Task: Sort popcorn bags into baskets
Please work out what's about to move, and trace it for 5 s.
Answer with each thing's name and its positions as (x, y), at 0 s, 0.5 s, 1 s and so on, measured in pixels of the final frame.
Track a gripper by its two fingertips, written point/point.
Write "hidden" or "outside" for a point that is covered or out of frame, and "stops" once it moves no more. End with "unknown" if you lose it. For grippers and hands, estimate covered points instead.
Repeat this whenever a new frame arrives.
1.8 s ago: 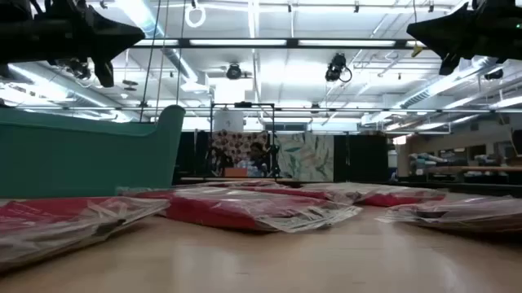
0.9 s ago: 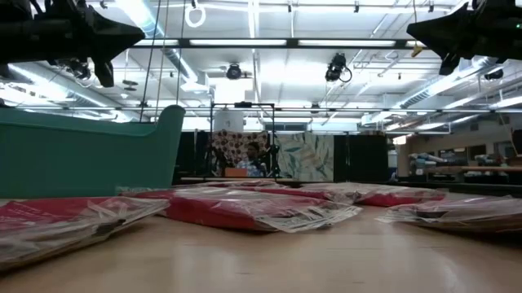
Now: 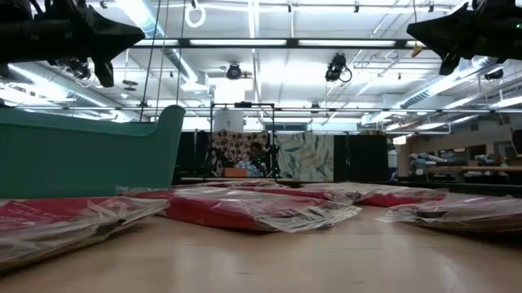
red popcorn bag: (257, 209) (257, 209) (257, 209) (257, 209) (257, 209) (257, 209) (257, 209) (257, 209) (257, 209) (257, 209) (236, 168)
robot's left gripper: (143, 32)/(142, 29) (137, 10)/(136, 8) outside (178, 10)/(178, 7) (216, 39)/(216, 31) (234, 35)/(232, 21) (237, 37)/(233, 19) (245, 114)/(235, 110) (199, 166)/(162, 193) (206, 180)/(182, 207) (200, 209)/(182, 229)
robot's right gripper: (408, 29)/(407, 30) (419, 2)/(419, 3) outside outside (376, 23)/(376, 25) (365, 44)/(364, 46) (363, 53)/(362, 54) (372, 60)/(370, 61) (370, 59)/(368, 60) (364, 59)/(363, 61) (366, 57)/(364, 58)

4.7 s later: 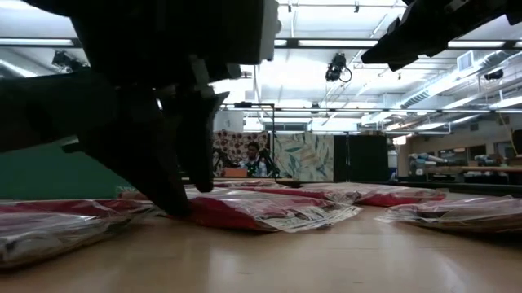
red popcorn bag: (257, 209) (222, 140) (188, 71) (136, 28) (50, 65) (39, 106) hidden hidden hidden hidden hidden
red popcorn bag: (42, 230) (42, 230) (42, 230) (42, 230) (42, 230) (42, 230) (42, 230) (42, 230) (42, 230) (72, 223) (153, 208)
robot's left gripper: (205, 194)/(182, 220) (190, 222)/(185, 227) (193, 49)/(192, 49) outside (19, 38)/(19, 38) (46, 107)/(46, 109) (108, 56)/(108, 37) outside outside (42, 220)/(12, 232) (137, 163)/(124, 170)
robot's right gripper: (364, 58)/(363, 59) (366, 56)/(364, 58) (366, 57)/(364, 58) (370, 68)/(368, 69) (372, 65)/(370, 66) (371, 63)/(369, 64) (370, 60)/(368, 61) (370, 60)/(368, 61) (369, 56)/(367, 57) stops

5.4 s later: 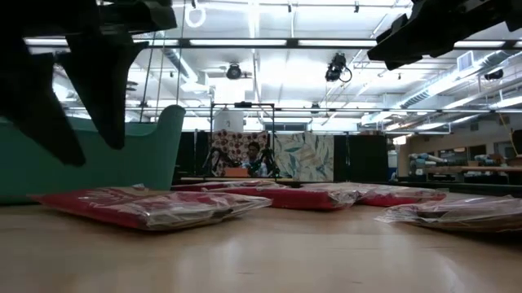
red popcorn bag: (153, 208) (153, 208) (151, 202) (147, 134) (98, 79) (61, 67) (50, 90) (46, 116) hidden hidden hidden
robot's left gripper: (119, 152)/(84, 173) (117, 191)/(64, 226) (129, 206)/(108, 222) (123, 150)/(123, 151) (78, 23)/(78, 23) (56, 53)/(56, 53) (23, 62)/(23, 62) (44, 118)/(44, 119) (114, 84)/(114, 87) (239, 75)/(238, 79) (292, 129)/(288, 133)
robot's right gripper: (371, 53)/(368, 55) (370, 53)/(368, 55) (372, 52)/(370, 54) (374, 51)/(372, 52) (374, 50)/(371, 52) (371, 42)/(368, 44) (372, 37)/(369, 39) (371, 36)/(368, 38) (371, 37)/(369, 40) (362, 45)/(361, 46) (363, 61)/(362, 63)

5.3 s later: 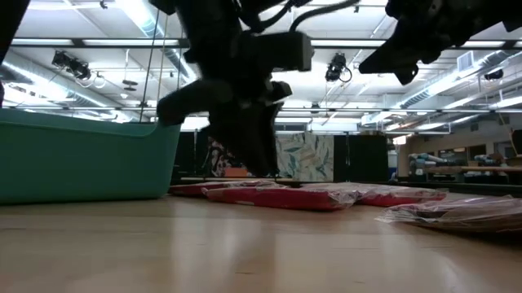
red popcorn bag: (282, 198) (282, 198) (271, 180) (223, 146) (155, 111) (87, 75) (59, 120) hidden hidden hidden hidden
robot's left gripper: (275, 172)/(267, 179) (273, 190)/(256, 209) (259, 197)/(257, 198) (258, 73)/(257, 73) (160, 50)/(160, 50) (87, 63)/(87, 63) (58, 123)/(57, 124) (94, 101)/(89, 105) (190, 71)/(187, 76) (253, 81)/(249, 84) (249, 86)/(244, 86)
robot's right gripper: (360, 69)/(359, 71) (352, 73)/(352, 75) (347, 66)/(347, 68) (344, 57)/(344, 59) (340, 44)/(340, 46) (340, 41)/(340, 43) (339, 35)/(339, 37) (338, 33)/(338, 35) (339, 37)/(339, 39) (380, 117)/(380, 119) (380, 183)/(380, 183)

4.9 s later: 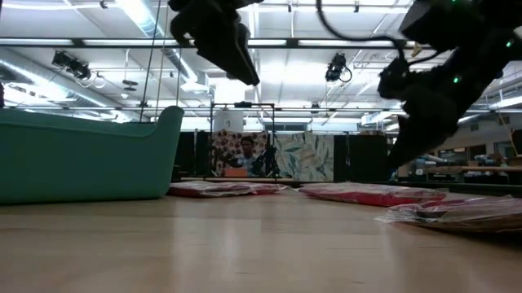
red popcorn bag: (374, 195) (347, 199) (352, 202) (358, 205) (361, 207) (309, 194) (244, 179) (185, 175) (153, 211) (153, 211) (148, 208)
red popcorn bag: (467, 215) (467, 215) (475, 218) (484, 221) (485, 221) stops
robot's left gripper: (257, 82)/(253, 83) (222, 80)/(213, 78) (237, 109)/(220, 110) (303, 161)/(291, 173) (322, 197)/(308, 215) (314, 216)/(308, 223) (275, 142)/(274, 142) (216, 54)/(216, 54) (205, 116)/(196, 110) (156, 201)/(128, 218) (148, 213)/(132, 230)
robot's right gripper: (383, 173)/(384, 173) (359, 195)/(358, 195) (355, 115)/(353, 117) (366, 80)/(365, 82) (366, 75)/(365, 77) (364, 74)/(363, 76) (365, 71)/(364, 73) (361, 67)/(360, 69) (358, 61)/(357, 64) stops

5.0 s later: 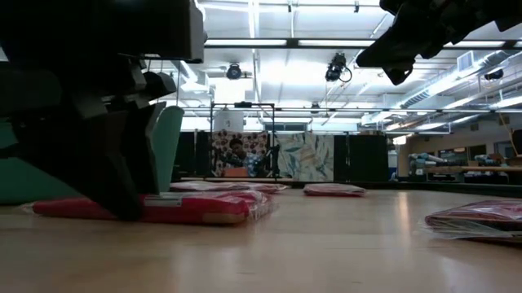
red popcorn bag: (148, 208) (148, 160) (110, 100) (75, 53) (57, 90) (51, 112) hidden hidden hidden hidden (86, 61)
robot's left gripper: (148, 213)/(132, 230) (134, 140)/(133, 140) outside (63, 17)/(63, 17) (53, 54)/(53, 53) (54, 84)/(54, 83) (52, 105)/(53, 101) (44, 143)/(45, 135) (35, 157)/(33, 157) (54, 109)/(54, 109) (75, 38)/(75, 38)
robot's right gripper: (358, 60)/(357, 62) (358, 59)/(357, 62) (358, 58)/(357, 61) (360, 55)/(358, 58) (358, 52)/(357, 54) (358, 52)/(357, 54) (358, 52)/(357, 55) (358, 52)/(357, 55) (354, 58)/(353, 61) (293, 52)/(292, 54) (205, 26)/(206, 26)

